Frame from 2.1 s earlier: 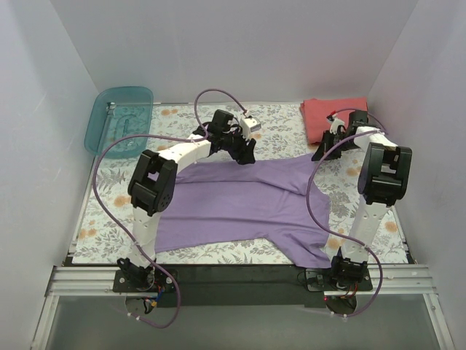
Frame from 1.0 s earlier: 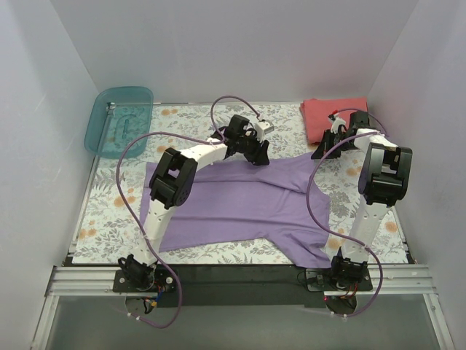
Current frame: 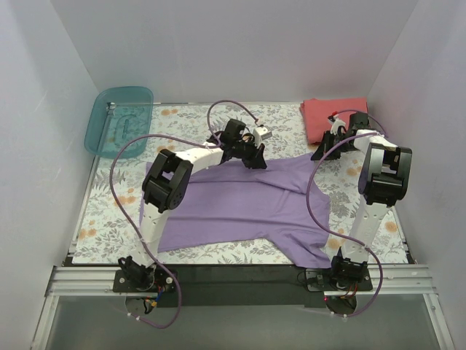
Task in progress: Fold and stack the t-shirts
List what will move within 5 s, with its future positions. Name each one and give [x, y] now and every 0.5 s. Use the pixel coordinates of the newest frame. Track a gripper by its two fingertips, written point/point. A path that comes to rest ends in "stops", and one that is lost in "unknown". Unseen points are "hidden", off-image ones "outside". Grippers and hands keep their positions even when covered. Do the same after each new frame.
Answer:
robot's left gripper: [267, 167]/[267, 167] [263, 196]/[263, 198] [266, 199]/[264, 207] [286, 195]/[286, 198] [275, 193]/[276, 198] [249, 195]/[252, 197] [249, 207]/[255, 205] [251, 208]/[257, 205] [252, 207]/[259, 204] [253, 207]/[260, 204] [256, 205]/[260, 203]
robot's right gripper: [312, 158]/[312, 158] [312, 158]/[312, 158] [312, 158]/[312, 158] [312, 158]/[312, 158] [314, 156]/[324, 156] [315, 179]/[322, 178] [301, 205]/[307, 203] [299, 204]/[306, 203] [301, 202]/[308, 200] [301, 201]/[301, 201] [300, 199]/[300, 199]

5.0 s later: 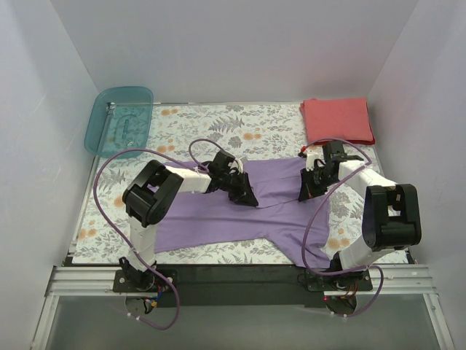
purple t-shirt: [242, 206] [242, 206] [242, 206] [242, 206] [242, 206] [241, 203] [240, 193] [240, 189] stops
robot's left gripper: [257, 205]/[259, 204] [257, 203]/[258, 203] [256, 201]/[257, 201] [250, 204]/[255, 202] [193, 168]/[199, 168] [169, 180]/[175, 179] [172, 160]/[176, 159] [165, 154]/[180, 153] [155, 180]/[166, 186] [153, 197]/[163, 205] [150, 212]/[156, 224]
robot's right gripper: [300, 199]/[300, 199] [299, 206]/[299, 206] [301, 211]/[301, 211] [302, 208]/[307, 207] [297, 164]/[298, 164] [298, 171]/[299, 170] [299, 152]/[299, 151] [291, 148]/[300, 141] [310, 216]/[314, 207] [315, 229]/[318, 220] [316, 227]/[316, 227]

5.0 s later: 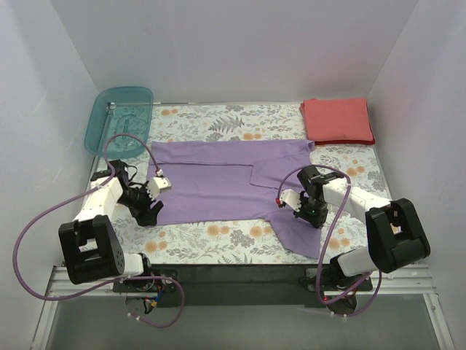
purple t-shirt: [240, 187] [240, 187] [240, 187] [239, 191] [238, 185] [236, 177] [234, 173] [233, 172] stops
robot's left gripper: [150, 211]/[156, 224] [150, 221]/[152, 231] [149, 223]/[150, 225] [147, 229]/[147, 231] [143, 202]/[144, 203] [144, 177]/[144, 178] [148, 167]/[149, 168] [148, 167]/[149, 168] [148, 167]/[149, 168] [147, 166]/[150, 170] [140, 179]/[150, 183]
robot's right gripper: [316, 227]/[316, 227] [316, 225]/[316, 225] [317, 221]/[317, 221] [322, 222]/[322, 222] [319, 204]/[319, 204] [317, 181]/[317, 181] [312, 166]/[312, 166] [310, 157]/[310, 157] [308, 150]/[308, 150] [307, 151]/[309, 146] [324, 174]/[330, 171]

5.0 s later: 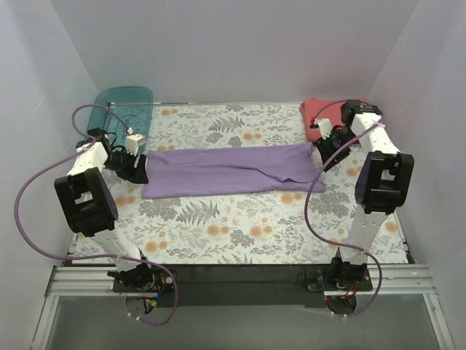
purple t-shirt: [232, 170] [232, 170] [232, 170] [233, 171] [235, 175] [238, 185] [240, 186] [238, 187] [221, 191] [213, 181] [214, 176]
robot's left gripper: [140, 177]/[149, 182] [141, 189]/[152, 190] [141, 192]/[151, 192] [146, 194]/[147, 194] [143, 193]/[144, 193] [144, 210]/[146, 210] [157, 170]/[164, 176] [174, 172]/[178, 176] [149, 194]/[153, 196] [151, 196]/[158, 200] [186, 186]/[190, 192]
robot's right gripper: [324, 171]/[329, 167] [320, 184]/[326, 182] [320, 189]/[323, 188] [322, 189]/[322, 189] [331, 189]/[331, 189] [334, 199]/[334, 199] [327, 180]/[332, 177] [304, 183]/[306, 181] [283, 171]/[285, 169] [267, 133]/[269, 129] [272, 100]/[278, 94]

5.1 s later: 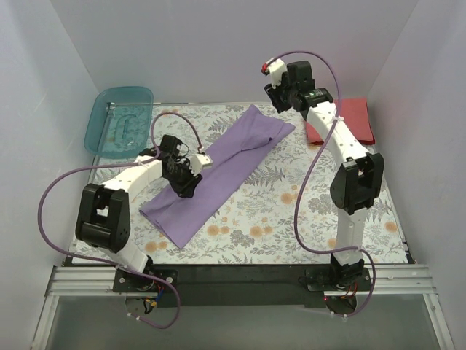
purple t-shirt: [215, 176] [226, 181] [239, 188] [241, 190] [239, 188] [234, 185] [226, 179] stops
robot's left gripper: [190, 191]/[193, 197] [208, 213]/[209, 218] [264, 223]/[266, 228] [241, 152]/[244, 153] [239, 147]/[241, 147] [224, 143]/[225, 143] [209, 141]/[214, 139] [199, 161]/[209, 172] [194, 205]/[194, 229] [203, 239]/[200, 252] [203, 244]/[201, 256]
robot's right gripper: [274, 105]/[280, 99] [293, 129]/[298, 127] [290, 135]/[290, 135] [274, 143]/[274, 143] [275, 144]/[275, 144] [273, 143]/[276, 143] [268, 145]/[269, 144] [263, 165]/[271, 155] [255, 211]/[251, 186] [249, 246]/[245, 235] [250, 256]/[246, 244]

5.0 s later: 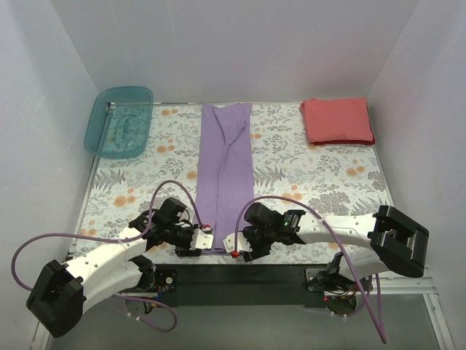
purple t-shirt: [226, 179] [226, 179] [226, 178] [226, 164] [226, 155] [226, 151] stops
robot's left gripper: [204, 243]/[201, 255] [205, 245]/[203, 253] [203, 245]/[203, 247] [205, 202]/[205, 204] [205, 166]/[206, 168] [205, 154]/[206, 155] [206, 151]/[206, 154] [189, 138]/[193, 145] [201, 177]/[203, 183] [206, 191]/[208, 199] [206, 193]/[206, 195]
robot's right gripper: [250, 255]/[245, 243] [246, 249]/[245, 247] [247, 245]/[247, 245] [248, 203]/[248, 203] [247, 167]/[247, 167] [244, 153]/[244, 153] [245, 156]/[244, 145] [249, 149]/[250, 141] [246, 181]/[246, 175] [248, 199]/[247, 192] [247, 192]/[247, 192]

